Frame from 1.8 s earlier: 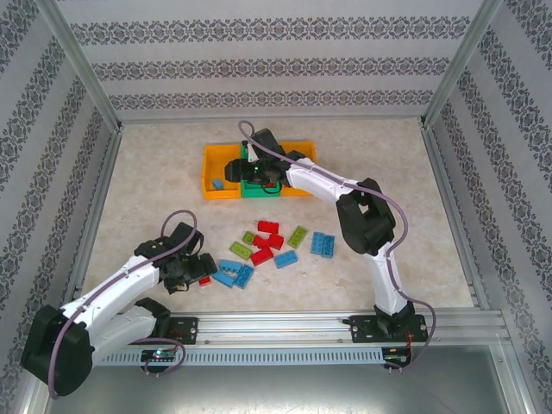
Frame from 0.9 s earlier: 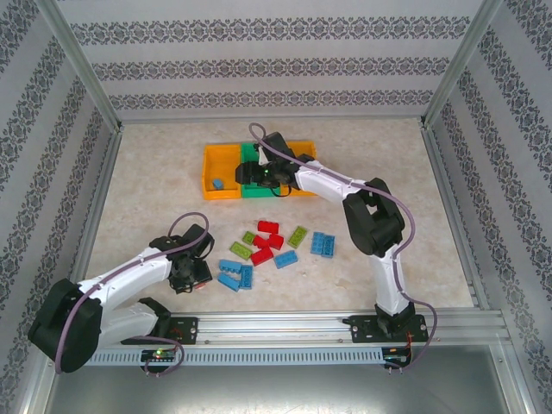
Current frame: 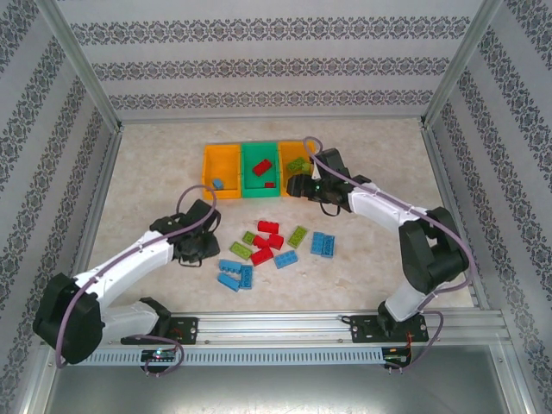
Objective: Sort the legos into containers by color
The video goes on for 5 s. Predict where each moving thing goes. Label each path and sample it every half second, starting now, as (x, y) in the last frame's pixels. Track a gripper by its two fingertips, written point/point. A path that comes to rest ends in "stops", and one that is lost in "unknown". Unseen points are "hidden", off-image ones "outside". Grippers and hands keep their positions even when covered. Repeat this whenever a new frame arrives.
red lego brick: (275, 241) (275, 241) (275, 241) hidden hidden hidden hidden (269, 210) (267, 196) (266, 185) (265, 178)
robot's left gripper: (203, 253)/(212, 250) (243, 184)/(252, 183) (250, 166)/(271, 164) (237, 178)/(266, 176) (218, 198)/(246, 192) (209, 208)/(236, 201) (206, 215)/(233, 207) (203, 218)/(230, 210) (199, 233)/(227, 228) (213, 245)/(241, 248) (212, 257)/(241, 262)
robot's right gripper: (290, 188)/(308, 191) (297, 220)/(315, 219) (290, 235)/(308, 229) (272, 246)/(287, 232) (271, 251)/(282, 236) (272, 248)/(278, 239) (275, 238)/(281, 230) (268, 208)/(276, 202) (262, 177)/(271, 176) (259, 171)/(275, 170) (267, 178)/(287, 177)

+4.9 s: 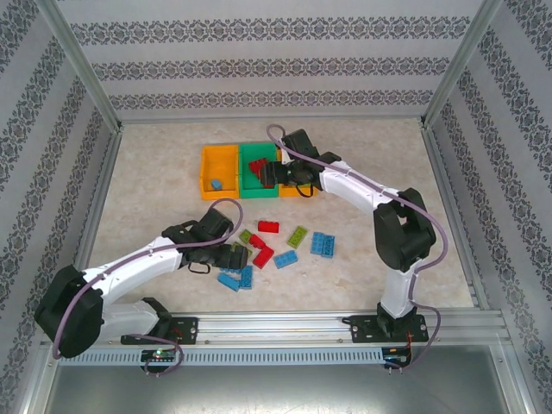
robot's left gripper: (212, 255)/(241, 259) (212, 260)/(239, 264) (214, 260)/(241, 264) (216, 261)/(243, 265) (216, 263)/(242, 266) (215, 262)/(240, 266) (211, 264)/(237, 266) (214, 265)/(235, 267) (212, 247)/(232, 249) (204, 189)/(223, 187) (211, 169)/(232, 166)
robot's right gripper: (265, 177)/(285, 176) (270, 183)/(290, 182) (274, 184)/(295, 184) (275, 185)/(295, 184) (277, 186)/(297, 186) (278, 186)/(299, 186) (279, 186)/(300, 186) (280, 187)/(301, 187) (284, 187)/(305, 187) (290, 213)/(312, 212) (265, 247)/(287, 246)

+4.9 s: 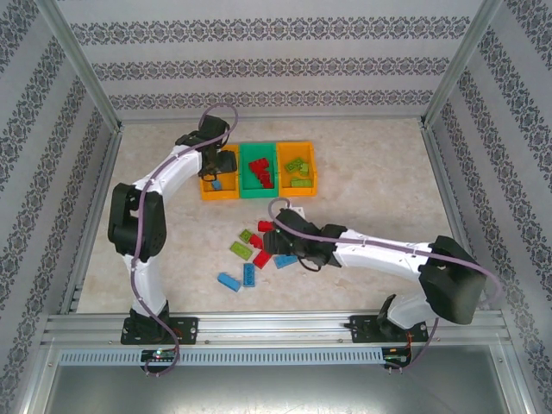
blue lego brick: (249, 275) (249, 275) (249, 275) (250, 276) (250, 276) (246, 258) (239, 222) (231, 202) (223, 181) (217, 167) (221, 168)
robot's left gripper: (210, 169)/(229, 167) (210, 173)/(238, 168) (196, 178)/(226, 173) (189, 187)/(219, 181) (186, 196)/(217, 190) (182, 211)/(212, 206) (177, 224)/(208, 218) (188, 239)/(218, 237) (203, 257)/(233, 261) (209, 265)/(238, 272) (212, 277)/(241, 284)
robot's right gripper: (270, 241)/(292, 240) (244, 262)/(266, 260) (237, 271)/(258, 268) (239, 274)/(253, 272) (245, 273)/(255, 271) (237, 257)/(247, 254) (229, 210)/(238, 210) (221, 169)/(229, 171) (219, 158)/(230, 162) (219, 156)/(234, 163) (224, 160)/(240, 166)

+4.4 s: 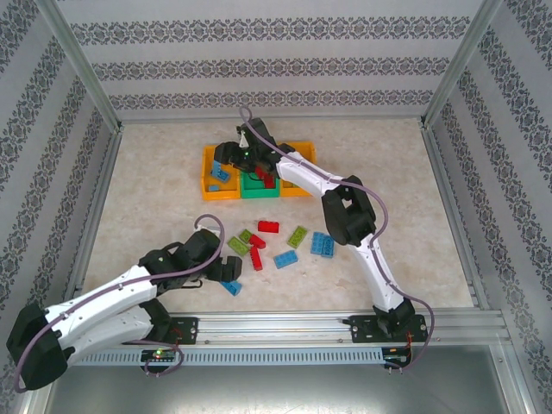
blue lego brick: (229, 284) hidden hidden hidden hidden hidden hidden hidden hidden (229, 165) (230, 165)
robot's left gripper: (207, 260)/(236, 265) (211, 274)/(241, 281) (213, 281)/(242, 293) (217, 277)/(242, 290) (220, 278)/(241, 291) (223, 276)/(240, 285) (214, 228)/(234, 233) (209, 180)/(228, 181) (216, 152)/(233, 151) (213, 158)/(235, 155) (205, 160)/(234, 156)
robot's right gripper: (218, 156)/(231, 162) (222, 157)/(238, 163) (232, 164)/(249, 171) (239, 162)/(255, 169) (245, 161)/(261, 168) (251, 161)/(267, 168) (272, 180)/(290, 184) (291, 217)/(312, 218) (297, 242)/(319, 241) (299, 244)/(321, 244) (287, 235)/(310, 235)

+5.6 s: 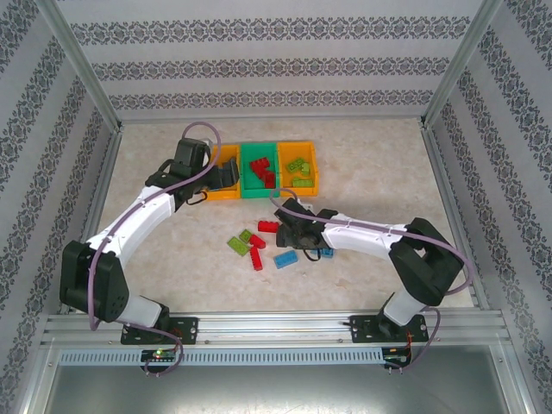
green lego brick: hidden (296, 236) (300, 216) (304, 185) hidden (297, 173) stops
robot's left gripper: (203, 176)/(233, 172) (205, 179)/(233, 176) (202, 187)/(231, 184) (203, 196)/(231, 195) (214, 212)/(242, 214) (223, 231)/(251, 236) (246, 225)/(272, 230) (254, 226)/(280, 232) stops
robot's right gripper: (284, 238)/(306, 240) (287, 235)/(305, 237) (292, 229)/(301, 230) (300, 173)/(308, 175) (291, 164)/(307, 167) (287, 166)/(311, 171) (302, 176)/(329, 181) (322, 184)/(349, 191) (325, 185)/(352, 192) stops

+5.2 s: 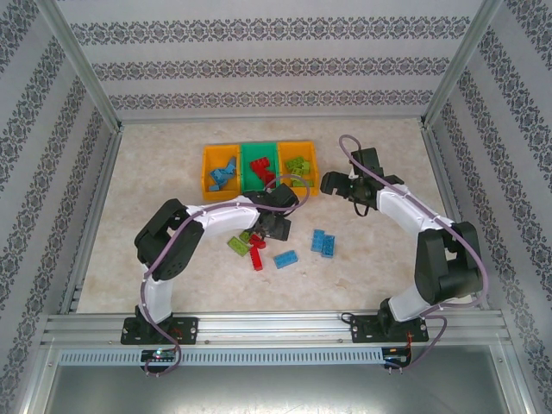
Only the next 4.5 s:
robot's left gripper: (258, 228)/(280, 233) (259, 228)/(279, 232) (261, 224)/(284, 229) (264, 224)/(282, 228) (259, 213)/(277, 218) (245, 161)/(264, 163) (244, 165)/(271, 167) (246, 169)/(275, 170) (248, 180)/(276, 182) (245, 178)/(273, 179)
robot's right gripper: (328, 185)/(354, 193) (329, 189)/(355, 197) (331, 189)/(357, 197) (332, 189)/(359, 198) (332, 199)/(359, 207) (322, 231)/(349, 236) (322, 242)/(348, 248) (325, 247)/(349, 253) (337, 251)/(356, 256) (329, 249)/(352, 253)

